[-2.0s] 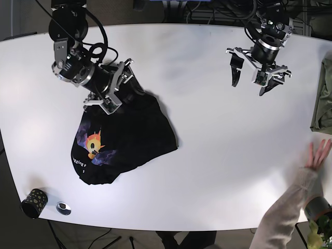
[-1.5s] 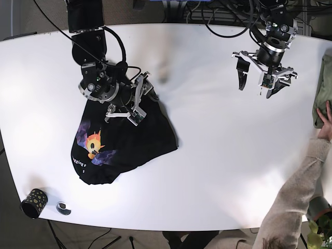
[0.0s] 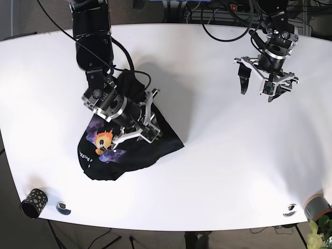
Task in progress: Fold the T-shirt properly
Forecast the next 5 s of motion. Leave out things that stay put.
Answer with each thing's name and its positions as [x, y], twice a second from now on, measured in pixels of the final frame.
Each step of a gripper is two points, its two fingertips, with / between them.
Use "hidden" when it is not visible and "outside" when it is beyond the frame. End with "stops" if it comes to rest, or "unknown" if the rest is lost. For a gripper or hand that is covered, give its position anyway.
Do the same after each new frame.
black printed T-shirt: [125, 135] [139, 167] [141, 193] [145, 193] [138, 191] [137, 192] [146, 190] [164, 186] [189, 195] [208, 188] [210, 148]
robot's left gripper: [268, 98]/[245, 91] [248, 103]/[225, 93] [206, 104]/[184, 89] [178, 117]/[160, 101] [163, 121]/[148, 105] [156, 118]/[152, 114] [192, 125]/[191, 125] [248, 151]/[248, 150] [325, 188]/[324, 188] outside outside
robot's right gripper: [155, 138]/[154, 139] [134, 224]/[133, 225] outside outside outside outside outside outside outside [75, 248]/[73, 248] [88, 170]/[87, 170]

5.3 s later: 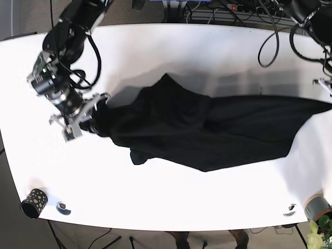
black printed T-shirt: [211, 125] [210, 95] [209, 88] [209, 83] [209, 83] [210, 83] [210, 83] [209, 84] [208, 84] stops
robot's left gripper: outside outside outside outside/[331, 80] outside [325, 124]/[307, 122] [303, 130]/[287, 128] [310, 126]/[294, 125] [318, 126]/[299, 126] [303, 133]/[285, 132] [291, 134]/[291, 134]
robot's right gripper: [96, 129]/[95, 130] [109, 76]/[108, 76] [125, 51]/[105, 58] [108, 77]/[91, 79] [121, 92]/[105, 92] [117, 88]/[116, 88] [115, 88]/[114, 88] stops

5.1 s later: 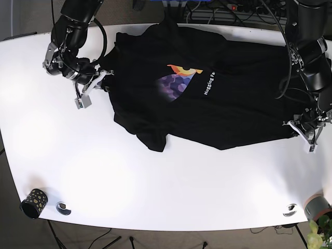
black printed T-shirt: [207, 86] [202, 115] [192, 162] [188, 221] [198, 193] [185, 148] [183, 122] [184, 109] [184, 106] [185, 102] [185, 96]
robot's left gripper: [292, 134]/[291, 134] [299, 154]/[298, 154] [314, 202]/[313, 202] outside [328, 204]/[328, 204] [311, 145]/[310, 145] [300, 97]/[299, 97] [307, 85]/[291, 81] [321, 98]/[302, 95] [298, 91]/[281, 86] [298, 76]/[281, 71]
robot's right gripper: [113, 91]/[112, 91] [101, 128]/[100, 129] [79, 200]/[78, 201] outside [64, 211]/[63, 212] [79, 132]/[78, 132] [90, 80]/[89, 80] [102, 57]/[93, 61] [98, 67]/[85, 74] [99, 72]/[84, 77] [95, 58]/[80, 62]

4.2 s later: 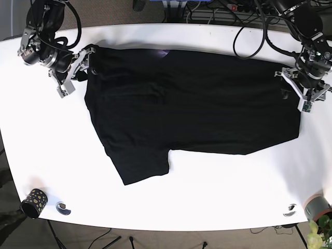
black printed T-shirt: [185, 106] [185, 100] [185, 93] [185, 87] [185, 87] [185, 87] [186, 87] [186, 87] [186, 87] [186, 88] [185, 92]
robot's left gripper: [304, 104]/[285, 99] [300, 86]/[283, 81] [296, 70]/[279, 64] [296, 59]/[279, 52] [311, 85]/[292, 81] outside/[313, 93] outside/[316, 113] [305, 126]/[290, 127] [293, 127]/[286, 126] [294, 124]/[294, 124] [303, 144]/[303, 144]
robot's right gripper: [99, 73]/[84, 79] [97, 67]/[82, 72] [93, 52]/[77, 56] [86, 56]/[70, 62] [91, 106]/[75, 109] [105, 131]/[91, 131] [123, 133]/[113, 134] [119, 134]/[117, 134] [118, 134]/[116, 134] [114, 143]/[112, 143] [105, 148]/[102, 149]

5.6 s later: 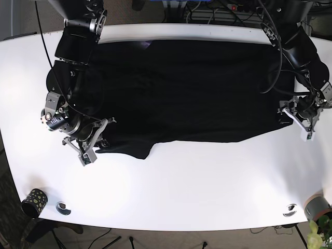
black printed T-shirt: [185, 93] [187, 96] [190, 99] [191, 94] [191, 83] [189, 77] stops
robot's left gripper: [297, 123]/[280, 123] [286, 131]/[271, 133] [282, 132]/[282, 132] [295, 133]/[294, 133] [301, 114]/[298, 114] [313, 111]/[297, 108] [289, 127]/[272, 119] [282, 107]/[267, 100] [282, 100]/[266, 93] stops
robot's right gripper: [106, 144]/[103, 145] [106, 143]/[103, 144] [104, 146]/[103, 146] [97, 140]/[96, 140] [101, 104]/[100, 104] [102, 86]/[83, 93] [102, 113]/[84, 119] [90, 110]/[71, 114] [118, 133]/[100, 138] [133, 117]/[117, 123] [143, 110]/[129, 117]

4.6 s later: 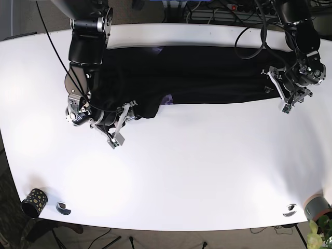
black printed T-shirt: [189, 77] [189, 77] [190, 76] [190, 76] [190, 75] [190, 75] [191, 81] [189, 91] [184, 100] [182, 104] [183, 103]
robot's left gripper: [282, 100]/[267, 93] [282, 100]/[267, 93] [280, 100]/[265, 94] [280, 101]/[265, 95] [280, 101]/[265, 95] [281, 115]/[265, 107] [279, 88]/[264, 81] [277, 114]/[262, 107] [305, 116]/[287, 114] [296, 103]/[280, 104] [282, 106]/[276, 106]
robot's right gripper: [136, 115]/[121, 121] [144, 107]/[133, 113] [136, 116]/[135, 117] [121, 96]/[121, 96] [108, 84]/[93, 89] [128, 71]/[111, 79] [127, 78]/[112, 84] [120, 106]/[107, 110] [116, 107]/[102, 112] stops

